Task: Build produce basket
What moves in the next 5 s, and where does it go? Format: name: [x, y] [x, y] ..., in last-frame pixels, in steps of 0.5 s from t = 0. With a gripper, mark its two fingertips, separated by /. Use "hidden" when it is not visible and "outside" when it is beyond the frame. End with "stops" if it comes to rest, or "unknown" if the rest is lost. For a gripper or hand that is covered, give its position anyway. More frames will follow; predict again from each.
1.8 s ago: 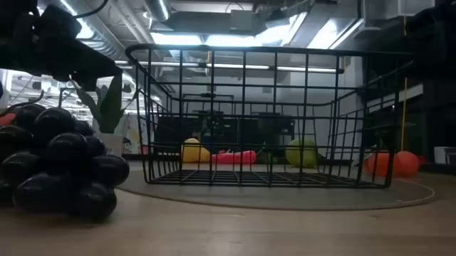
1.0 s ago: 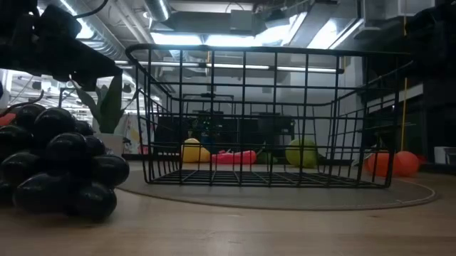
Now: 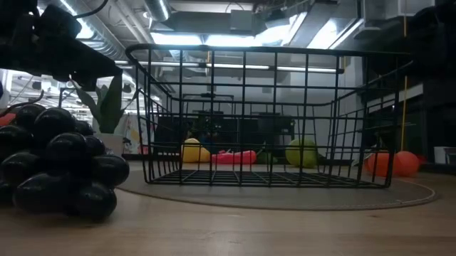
orange fruit pair on stem: [392, 164] [392, 164] [392, 164] [392, 164] [392, 164] [392, 164] [393, 163] [372, 138] [338, 100] [307, 75] [281, 48]
robot's left gripper: [121, 68]/[114, 63] [121, 68]/[114, 63] [122, 63]/[115, 59] [112, 0]/outside [114, 5]/outside stops
robot's right gripper: [372, 57]/[357, 65] [373, 36]/[358, 51] [381, 6]/[364, 23] [362, 4]/[359, 17] [345, 74]/[353, 82] [372, 130]/[382, 132] [362, 152]/[373, 152] [367, 154]/[368, 154] [322, 80]/[322, 80] [294, 63]/[294, 63] [271, 33]/[271, 33]

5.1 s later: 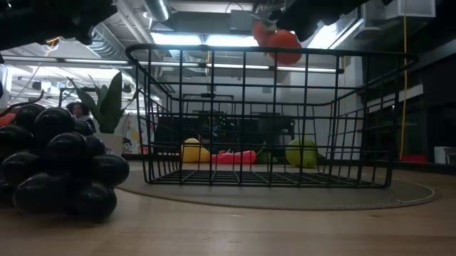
orange fruit pair on stem: [276, 41] [271, 154] [275, 157] stops
robot's left gripper: [114, 6]/outside [114, 6]/outside [114, 6]/outside [115, 9]/outside outside [115, 1]/outside [118, 5]/outside [118, 7]/outside stops
robot's right gripper: [273, 28]/[272, 30] [282, 29]/[275, 40] [344, 8]/[333, 24] [433, 8]/[414, 33] outside outside outside outside outside outside outside

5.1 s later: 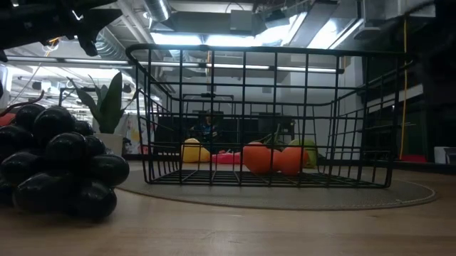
orange fruit pair on stem: [275, 157] [275, 157] [270, 157] [265, 157] stops
dark green fruit cluster: hidden [361, 50] [353, 114] [346, 169] stops
robot's left gripper: [119, 9]/outside [119, 9]/outside [119, 9]/outside [120, 10]/outside [120, 10]/outside [129, 25]/[126, 13] [97, 84]/[101, 78] [43, 121]/[51, 122] [14, 105]/[24, 110] [22, 122]/[31, 128] [29, 107]/[35, 113]
robot's right gripper: outside [352, 42]/[352, 42] [277, 5]/[277, 5] [291, 7]/[292, 8] [357, 9]/[358, 11] [369, 9]/[370, 11] [369, 39]/[371, 40] [367, 40]/[369, 41] [367, 39]/[368, 41] [368, 40]/[369, 41] [371, 43]/[373, 44]

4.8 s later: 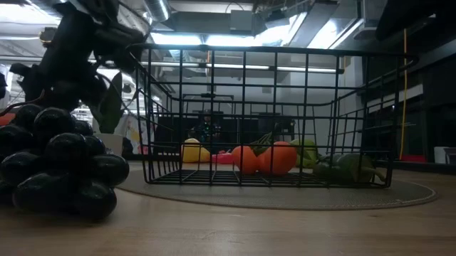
yellow starfruit: hidden hidden hidden [104, 129] [153, 77] [218, 25] [212, 113] [209, 149] stops
robot's left gripper: [25, 122]/[33, 128] [18, 125]/[26, 132] [55, 138]/[62, 142] [60, 138]/[60, 138] [140, 68]/[140, 68] [206, 8]/[206, 4] [208, 17]/[208, 9] [149, 44]/[148, 40] [96, 73]/[93, 70] [60, 112]/[63, 111] [55, 116]/[59, 114]

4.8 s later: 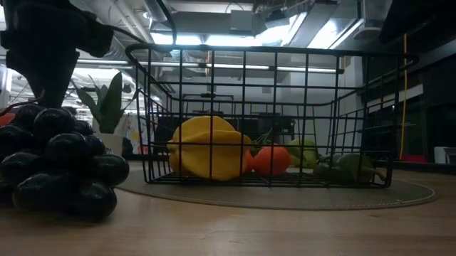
red fruit bunch with leaves: [13, 129] [14, 127] [16, 125] [17, 122] [109, 60] [220, 37] [249, 108] [246, 141] stops
robot's left gripper: [57, 115]/[61, 113] [48, 127]/[51, 126] [51, 131]/[52, 131] [51, 112]/[51, 112] [122, 12]/[122, 12] outside outside outside outside stops
robot's right gripper: [375, 47]/[376, 48] [377, 47]/[378, 49] [376, 47]/[377, 48] [376, 47]/[377, 48] [376, 47]/[377, 48] [374, 46]/[375, 47] [377, 47]/[378, 48] [398, 55]/[399, 57] outside outside outside

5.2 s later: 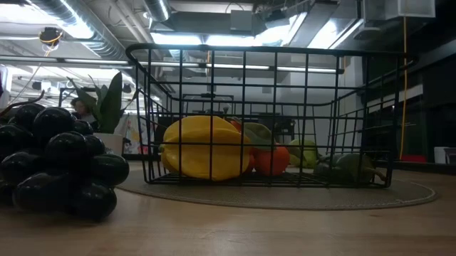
robot's right gripper: outside outside outside outside outside outside outside outside outside [432, 137]/[433, 134] [424, 71]/[426, 70]

